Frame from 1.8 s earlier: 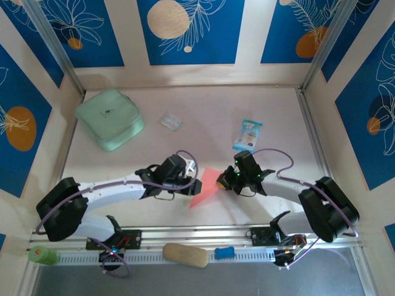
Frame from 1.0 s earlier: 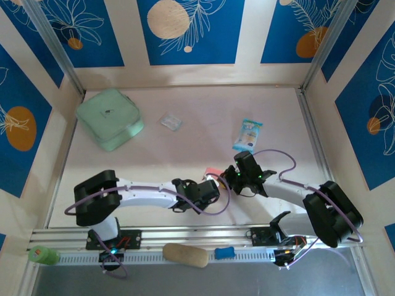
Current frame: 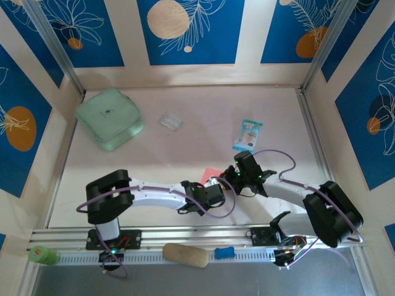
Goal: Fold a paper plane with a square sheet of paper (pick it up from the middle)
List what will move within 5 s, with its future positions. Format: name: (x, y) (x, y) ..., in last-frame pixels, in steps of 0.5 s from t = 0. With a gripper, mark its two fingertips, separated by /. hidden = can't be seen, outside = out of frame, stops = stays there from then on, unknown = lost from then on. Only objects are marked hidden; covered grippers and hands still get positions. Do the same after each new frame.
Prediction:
robot's left gripper: (199, 196)/(203, 200) (199, 196)/(202, 199) (199, 196)/(202, 199) (199, 196)/(202, 199) (201, 198)/(201, 198) (202, 199)/(202, 199) (204, 199)/(205, 200) (206, 199)/(207, 199) (208, 200)/(209, 201) (208, 199)/(209, 200) (205, 197)/(207, 198)
robot's right gripper: (219, 181)/(219, 181) (219, 181)/(219, 181) (219, 181)/(219, 181) (220, 182)/(220, 182) (221, 177)/(224, 180) (229, 176)/(232, 181) (229, 182)/(232, 186) (222, 189)/(223, 190) (218, 188)/(219, 188) (218, 189)/(219, 189) (221, 177)/(226, 182)

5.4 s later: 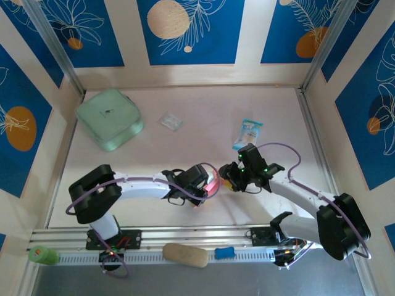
pink folded paper: (209, 184) (209, 184) (211, 183) (212, 183) (212, 184) (213, 184) (217, 186) (221, 186) stops
robot's left gripper: (202, 196)/(203, 197) (200, 195)/(202, 196) (201, 196)/(204, 198) (201, 196)/(204, 199) (202, 197)/(203, 198) (204, 199)/(204, 199) (210, 201)/(210, 201) (214, 201)/(214, 201) (216, 200)/(216, 200) stops
robot's right gripper: (219, 176)/(225, 183) (218, 177)/(224, 183) (221, 179)/(222, 181) (222, 181)/(222, 181) (222, 181)/(222, 181) (222, 181)/(224, 182) (230, 178)/(233, 181) (230, 183)/(232, 185) (224, 186)/(225, 187) (220, 185)/(221, 185) (221, 181)/(222, 182)

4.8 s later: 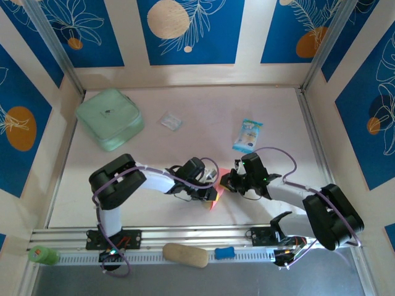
robot's left gripper: (217, 199)/(217, 199) (217, 199)/(217, 199) (216, 198)/(216, 198) (217, 198)/(217, 198) (217, 198)/(217, 198) (216, 198)/(217, 197) (214, 198)/(215, 197) (214, 199)/(214, 199) (211, 203)/(211, 203) (211, 205)/(211, 205) (209, 207)/(209, 207)

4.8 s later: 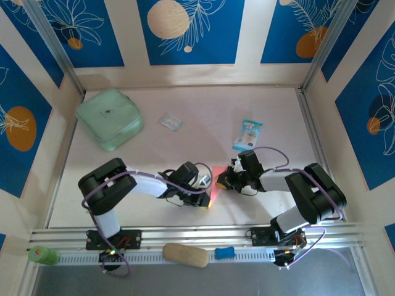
pink folded paper: (218, 181) (218, 181) (218, 181) (218, 181) (218, 181) (218, 181) (218, 181) (218, 182) (213, 183) (210, 185) (209, 185)
robot's left gripper: (210, 207)/(210, 207) (209, 209)/(209, 209) (205, 214)/(205, 214) (213, 198)/(213, 198) (220, 193)/(220, 193) (216, 197)/(216, 197) (213, 203)/(213, 203) (208, 210)/(208, 210) (200, 205)/(200, 205) (205, 194)/(205, 194) (206, 196)/(206, 196)
robot's right gripper: (218, 182)/(218, 182) (218, 182)/(218, 182) (218, 182)/(218, 182) (217, 182)/(217, 182) (217, 182)/(217, 182) (217, 182)/(217, 182) (217, 182)/(217, 182) (217, 182)/(217, 182) (214, 183)/(214, 183) (209, 186)/(209, 186) (209, 186)/(209, 186)

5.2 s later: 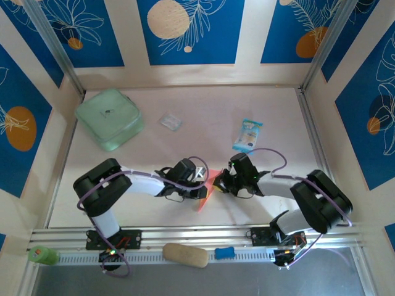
robot's left gripper: (206, 196)/(206, 196) (207, 196)/(207, 196) (206, 196)/(206, 196) (206, 196)/(206, 196) (206, 196)/(206, 196) (206, 196)/(206, 196) (206, 196)/(206, 196) (206, 196)/(206, 196) (206, 196)/(206, 196) (202, 202)/(202, 202) (201, 205)/(201, 205)
robot's right gripper: (214, 185)/(214, 185) (213, 184)/(213, 184) (211, 184)/(211, 184) (217, 179)/(217, 179) (225, 173)/(225, 173) (222, 171)/(222, 171) (220, 176)/(220, 176) (222, 167)/(222, 168) (212, 184)/(212, 184) stops

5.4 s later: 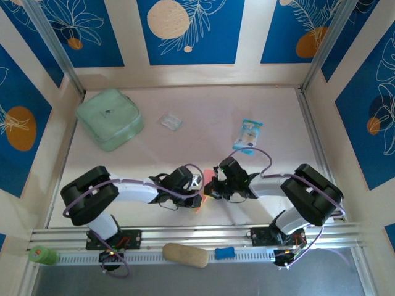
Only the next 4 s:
robot's left gripper: (200, 205)/(200, 205) (200, 204)/(200, 204) (200, 204)/(200, 204) (206, 195)/(207, 195) (208, 198)/(208, 198) (204, 194)/(205, 194) (192, 188)/(195, 188) (193, 193)/(197, 193) (196, 194)/(199, 194)
robot's right gripper: (204, 193)/(204, 193) (208, 188)/(208, 188) (218, 177)/(218, 177) (218, 177)/(218, 177) (217, 178)/(217, 178) (217, 178)/(217, 178) (214, 177)/(217, 179) (211, 189)/(215, 191) (211, 192)/(214, 193)

